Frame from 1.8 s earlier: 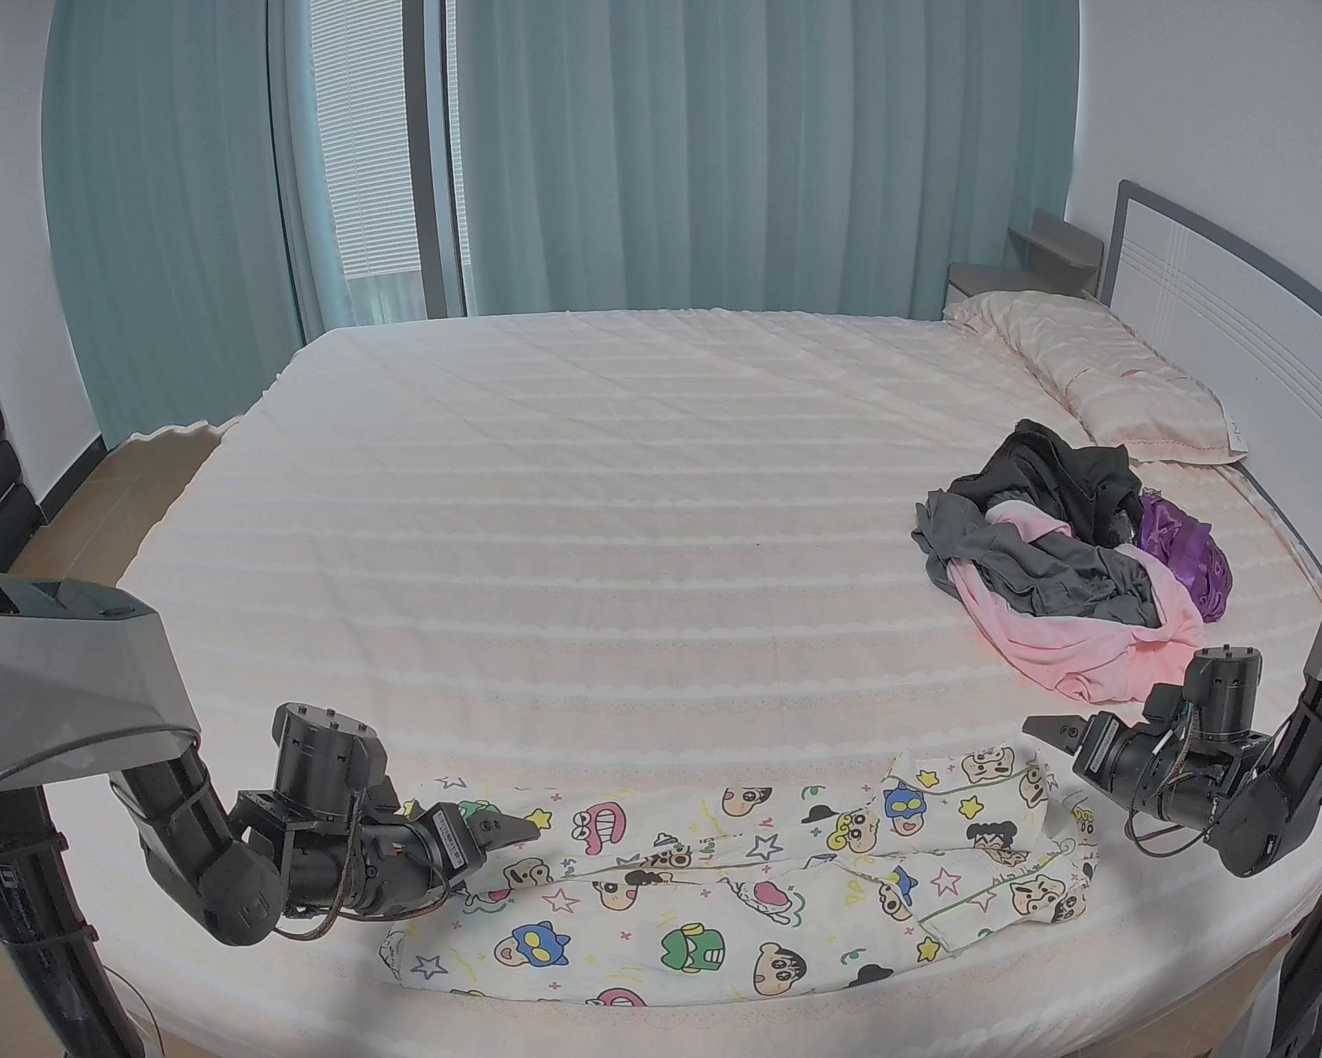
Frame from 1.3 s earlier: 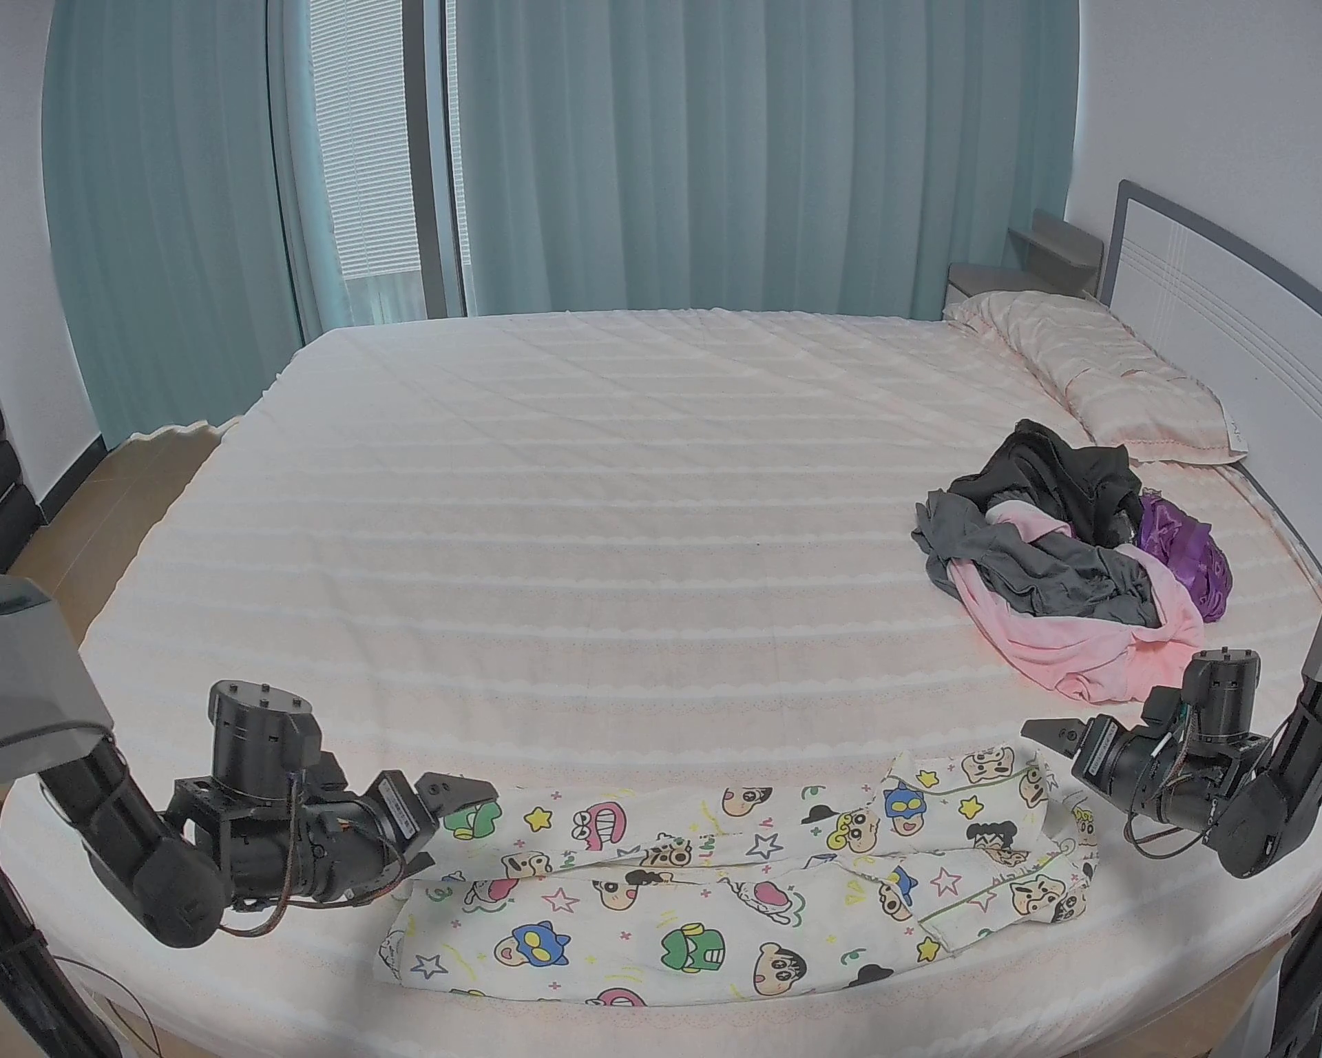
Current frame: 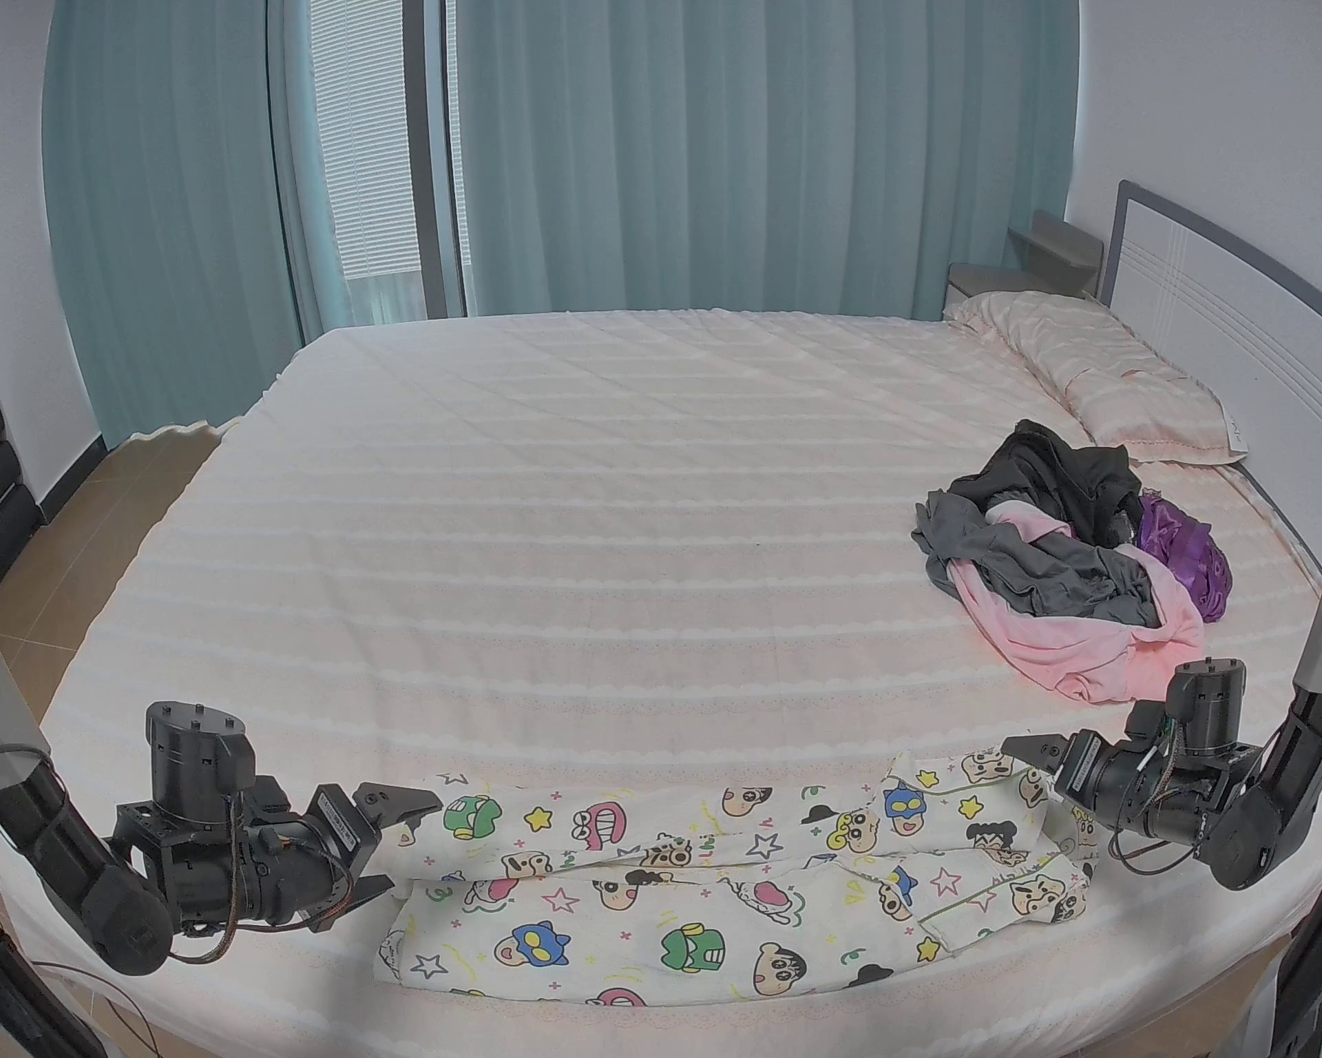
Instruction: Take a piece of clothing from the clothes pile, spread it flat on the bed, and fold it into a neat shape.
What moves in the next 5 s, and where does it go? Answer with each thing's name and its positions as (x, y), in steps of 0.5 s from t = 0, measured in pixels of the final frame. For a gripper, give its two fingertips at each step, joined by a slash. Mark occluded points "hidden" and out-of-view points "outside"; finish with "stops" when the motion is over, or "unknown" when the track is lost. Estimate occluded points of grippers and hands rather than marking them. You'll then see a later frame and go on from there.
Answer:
white cartoon-print garment: (735, 878) (734, 865) (733, 852) stops
robot's left gripper: (389, 881)/(437, 804) (395, 887)/(443, 810) (395, 889)/(444, 813) (399, 891)/(448, 815) (402, 893)/(452, 818) (404, 893)/(454, 819) (404, 893)/(455, 818) (405, 885)/(454, 810) (405, 888)/(455, 813) (404, 888)/(454, 814) (376, 822)/(446, 777)
robot's right gripper: (1006, 745)/(1060, 785) (991, 785)/(1048, 828) (995, 829)/(1052, 876) (1007, 823)/(1063, 872) (1005, 827)/(1057, 881) (1002, 821)/(1054, 876) (1011, 807)/(1060, 864) (1039, 848)/(1042, 851) (1047, 856)/(1050, 859) (1034, 884)/(1045, 893) (1017, 870)/(1082, 910)

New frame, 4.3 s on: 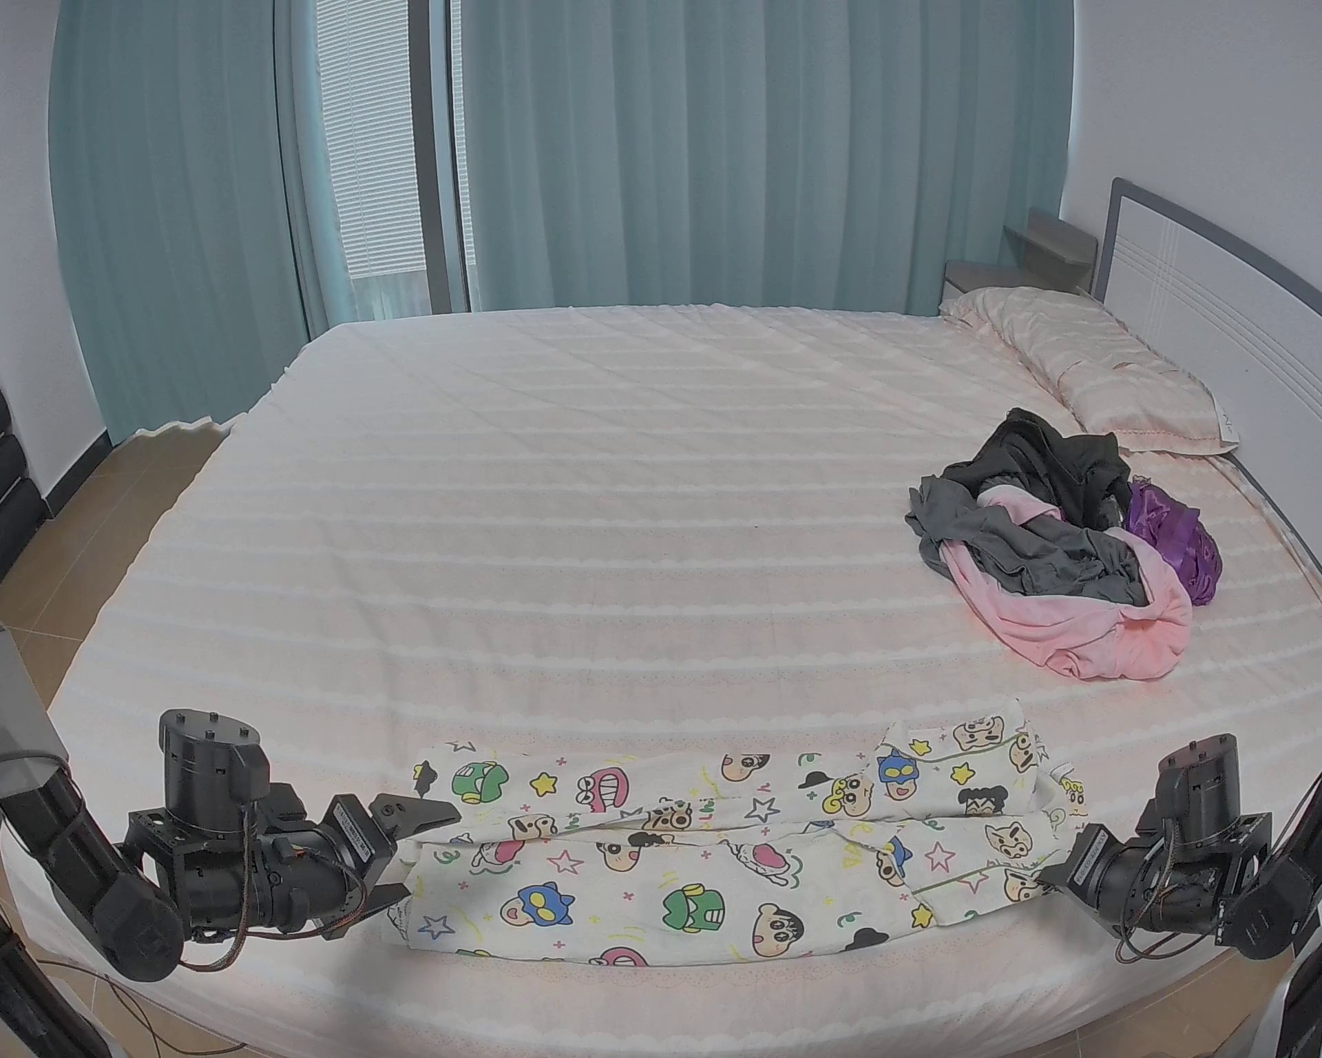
white cartoon-print garment: (735, 845) (735, 845) (735, 845) (735, 845) (735, 845) (733, 845) (727, 845) (696, 839) (631, 832) (565, 826) (576, 826)
robot's left gripper: (406, 889)/(456, 815) (395, 855)/(453, 793) (359, 815)/(438, 792) (404, 808)/(481, 788) (410, 824)/(488, 814) (455, 832)/(469, 830) (435, 817)/(441, 816) (382, 782)/(389, 781) (316, 771)/(322, 770) (220, 736)/(225, 733) (313, 721)/(320, 718)
robot's right gripper: (1044, 874)/(1047, 877) (1009, 874)/(1072, 914) (1038, 837)/(1104, 875) (1040, 801)/(1106, 841) (1034, 801)/(1100, 842) (1033, 804)/(1097, 846) (1045, 798)/(1106, 843) stops

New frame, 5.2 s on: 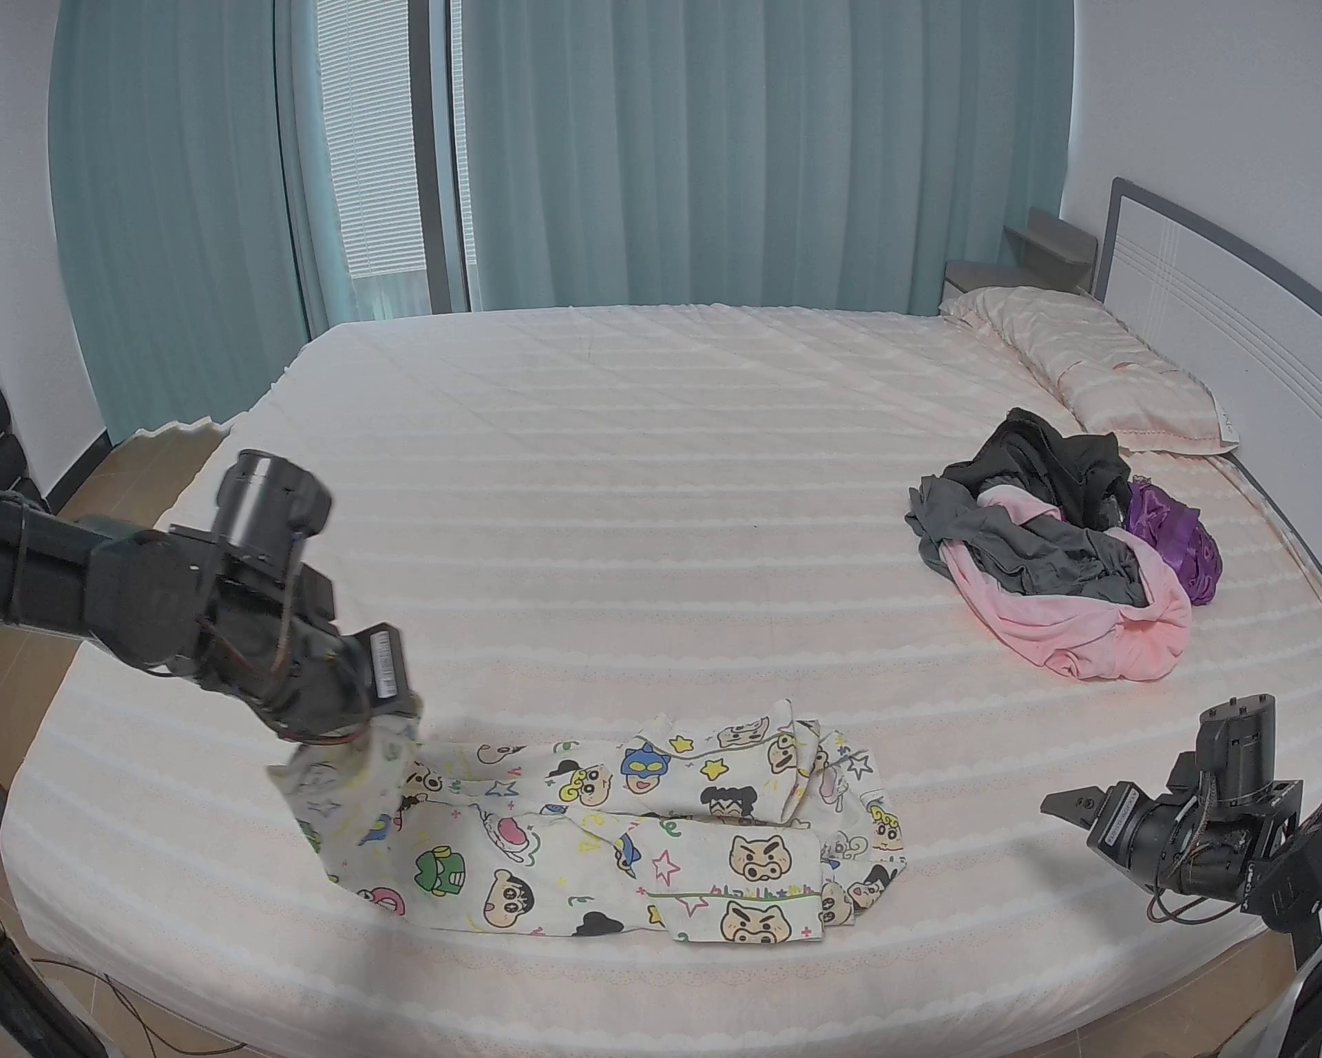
white cartoon-print garment: (589, 827) (677, 831) (697, 831) (702, 831) (706, 831) (706, 807) (715, 789) (729, 790) (740, 793) (748, 795) (753, 798)
robot's left gripper: (410, 713)/(418, 711) (674, 712)/(684, 709) (767, 704)/(776, 701) (743, 708)/(847, 656) (689, 745)/(791, 692) (495, 871)/(588, 818) (451, 871)/(519, 805) (442, 890)/(510, 825) stops
robot's right gripper: (1048, 803)/(1107, 849) (1042, 812)/(1102, 856) (1034, 823)/(1097, 865) (1033, 826)/(1096, 867) (1034, 830)/(1096, 871) (959, 828)/(1026, 866) (844, 829)/(922, 855) (830, 838)/(910, 862) (884, 851)/(889, 853) (917, 856)/(921, 857) (925, 866)/(963, 874)

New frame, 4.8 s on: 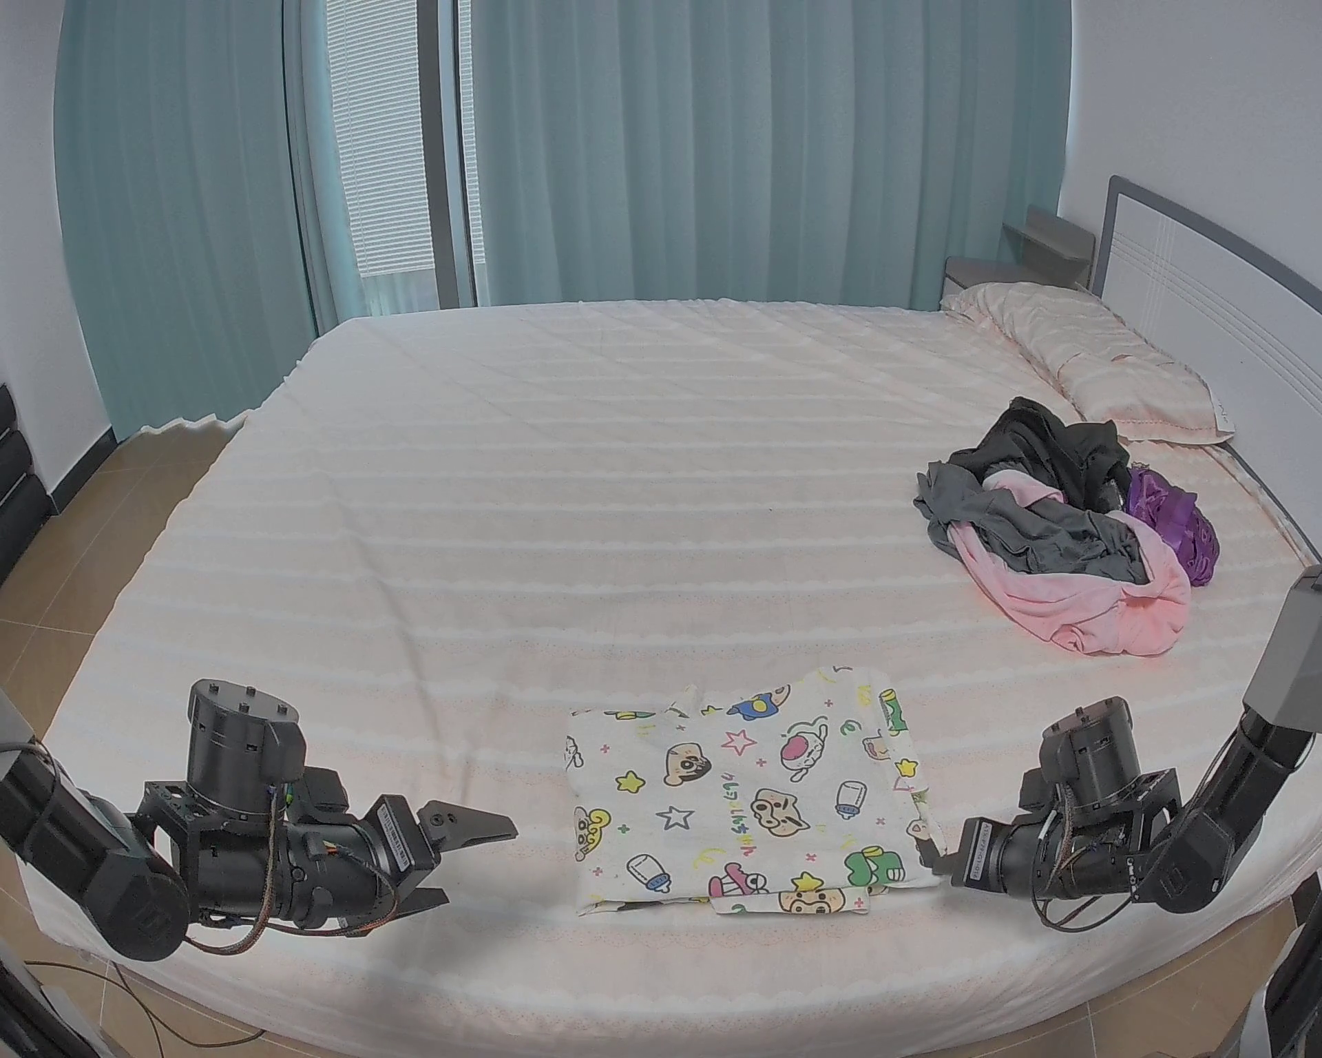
white cartoon-print garment: (754, 798) (752, 800) (752, 800) (752, 800) (752, 800) (752, 799) (753, 799) (754, 798) (756, 811) (759, 832) (763, 849)
robot's left gripper: (443, 894)/(511, 830) (444, 895)/(512, 831) (444, 898)/(513, 835) (445, 901)/(514, 838) (445, 902)/(514, 839) (447, 903)/(516, 840) (447, 901)/(516, 838) (463, 816)/(530, 746) (474, 825)/(542, 757) (526, 870)/(612, 829) (570, 862)/(656, 826)
robot's right gripper: (939, 865)/(944, 866) (898, 792)/(975, 818) (842, 650)/(913, 688) (806, 657)/(878, 692) (850, 676)/(853, 678) (876, 670)/(879, 672) (874, 664)/(904, 684) (901, 704)/(969, 744) (910, 749)/(981, 785) (886, 816)/(959, 844) (847, 820)/(917, 844)

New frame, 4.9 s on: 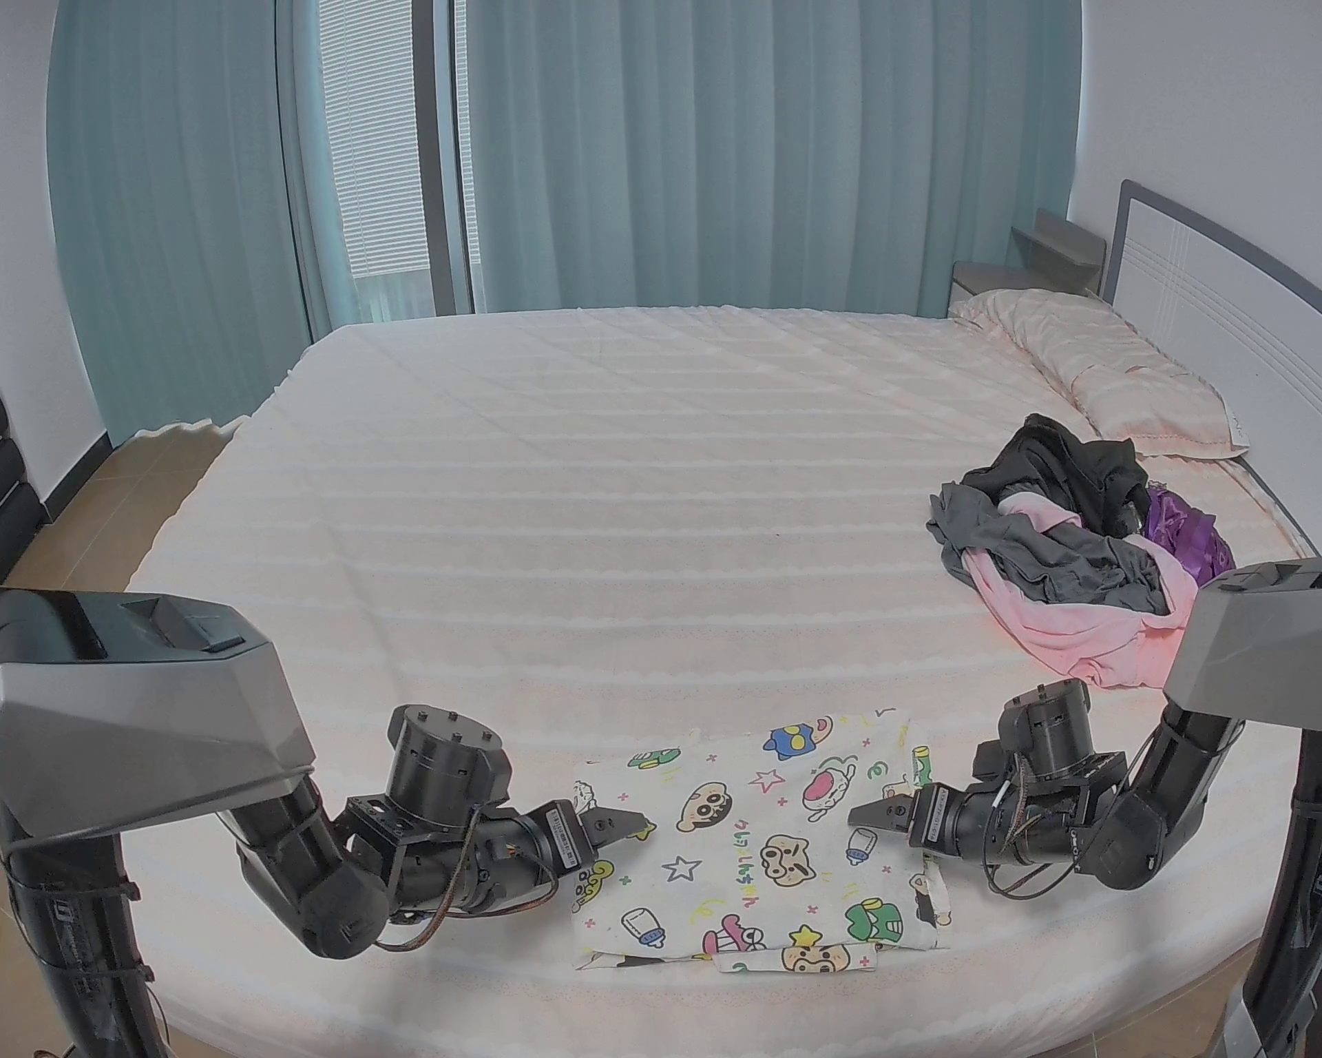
white cartoon-print garment: (762, 849) (765, 849) (768, 850) (779, 855) (789, 862) (793, 868) (790, 882) stops
robot's left gripper: (556, 860)/(641, 823) (632, 853)/(651, 846) (632, 850)/(641, 846) (635, 850)/(646, 846) (640, 853)/(650, 849) (636, 864)/(646, 860) (562, 915)/(657, 891) (558, 892)/(651, 861) (560, 889)/(652, 858) (562, 888)/(654, 853) (566, 883)/(657, 847)
robot's right gripper: (853, 815)/(923, 840) (853, 838)/(868, 843) (862, 825)/(868, 828) (876, 808)/(882, 812) (892, 803)/(898, 806) (897, 805)/(903, 809) (899, 846)/(974, 852) (933, 898)/(1003, 881) (952, 851)/(1014, 841) (955, 930)/(1010, 888) (943, 938)/(981, 909)

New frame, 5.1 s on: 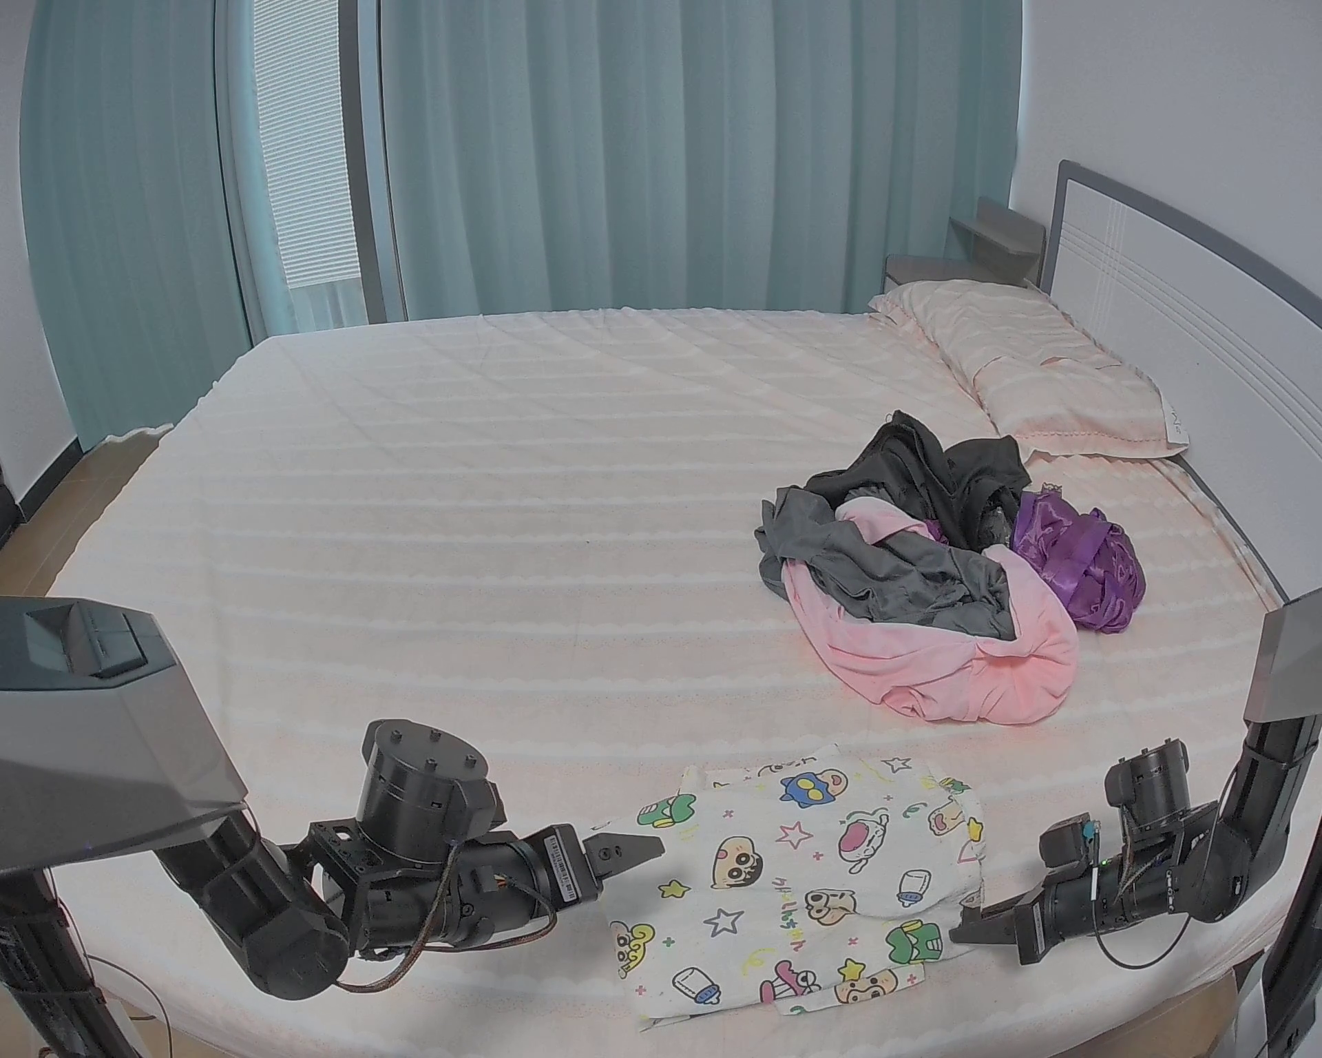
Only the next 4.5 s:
robot's left gripper: (566, 883)/(657, 846) (567, 884)/(658, 847) (568, 883)/(660, 847) (569, 878)/(661, 842) (570, 879)/(661, 843) (570, 880)/(661, 844) (571, 881)/(662, 845) (574, 878)/(665, 840) (633, 879)/(721, 834) (629, 896)/(720, 860)
robot's right gripper: (953, 932)/(969, 919) (975, 944)/(978, 942) (959, 961)/(1011, 916) (934, 781)/(992, 776) (859, 736)/(923, 751) (897, 750)/(903, 751) (906, 718)/(910, 719) (891, 706)/(938, 723) (890, 699)/(954, 724) (897, 695)/(961, 719)

